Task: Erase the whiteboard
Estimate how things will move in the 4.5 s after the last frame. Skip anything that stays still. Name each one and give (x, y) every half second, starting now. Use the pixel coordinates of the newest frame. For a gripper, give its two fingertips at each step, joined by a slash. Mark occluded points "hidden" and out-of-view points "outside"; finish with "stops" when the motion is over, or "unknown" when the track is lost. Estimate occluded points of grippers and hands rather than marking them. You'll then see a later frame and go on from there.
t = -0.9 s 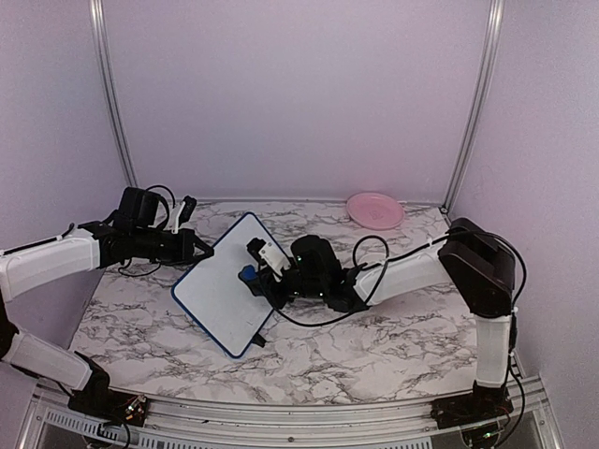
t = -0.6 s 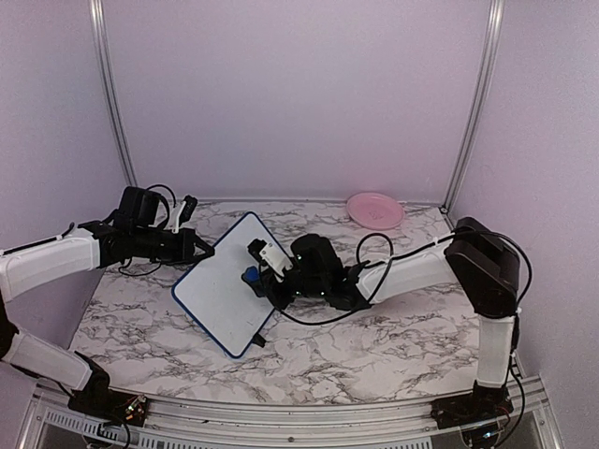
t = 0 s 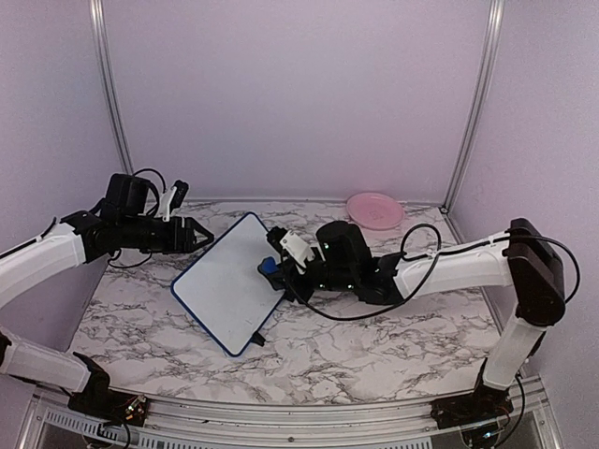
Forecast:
blue bone-shaped eraser: (272, 272) (312, 296) (328, 301) (326, 305) (330, 303) (328, 319) (326, 331) stops
robot's left gripper: (196, 241)/(212, 239) (195, 229)/(211, 229) (276, 286)/(292, 290) (315, 296)/(326, 297) (324, 299)/(326, 299) (322, 320)/(324, 320) (309, 323)/(322, 327) (298, 290)/(320, 298) (237, 188)/(267, 184) (151, 220)/(177, 204)
robot's right gripper: (270, 276)/(274, 271) (311, 302)/(315, 297) (328, 303)/(332, 298) (324, 309)/(329, 303) (327, 309)/(334, 300) (327, 312)/(349, 284) (326, 313)/(348, 285) (339, 291)/(366, 268) (346, 235)/(376, 227) (382, 222)/(410, 226)

